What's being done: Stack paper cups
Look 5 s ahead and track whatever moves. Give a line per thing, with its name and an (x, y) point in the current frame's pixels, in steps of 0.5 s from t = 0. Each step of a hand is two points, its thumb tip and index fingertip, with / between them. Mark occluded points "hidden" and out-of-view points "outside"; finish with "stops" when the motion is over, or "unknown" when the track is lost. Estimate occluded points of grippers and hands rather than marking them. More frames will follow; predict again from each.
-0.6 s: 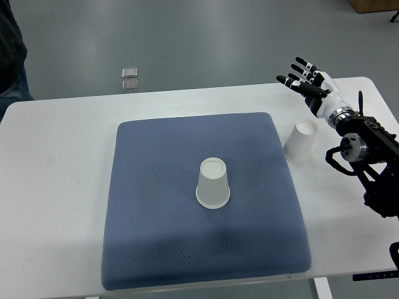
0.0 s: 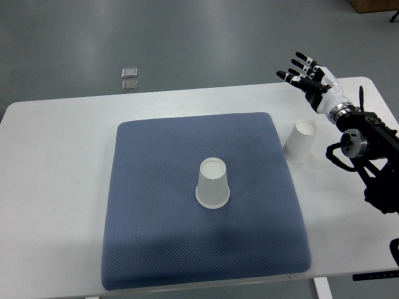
white paper cup: (300, 142) (300, 142) (300, 142) (300, 142) (300, 142) (300, 142) (300, 142) (301, 142) (301, 141) (281, 112) (251, 97)
five-fingered robot hand: (277, 73)/(296, 54) (281, 69)/(300, 47) (285, 64)/(303, 39) (296, 103)/(296, 63) (310, 131)/(293, 90) (318, 140)/(296, 104) (315, 146)/(293, 115) (313, 143)/(294, 121) (312, 140)/(295, 122) (295, 109)/(275, 90) (269, 92)/(244, 72)

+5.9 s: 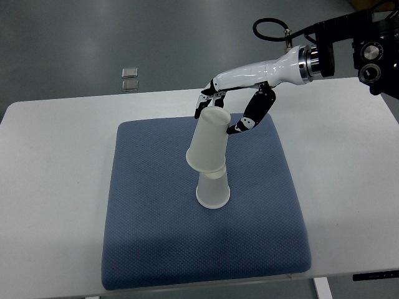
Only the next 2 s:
white paper cup: (209, 141) (212, 149) (214, 157) (213, 175) (213, 181)
five-fingered robot hand: (228, 131)/(196, 118) (229, 140)/(197, 128) (232, 146)/(198, 133) (238, 149)/(195, 127) (244, 102)/(224, 66)

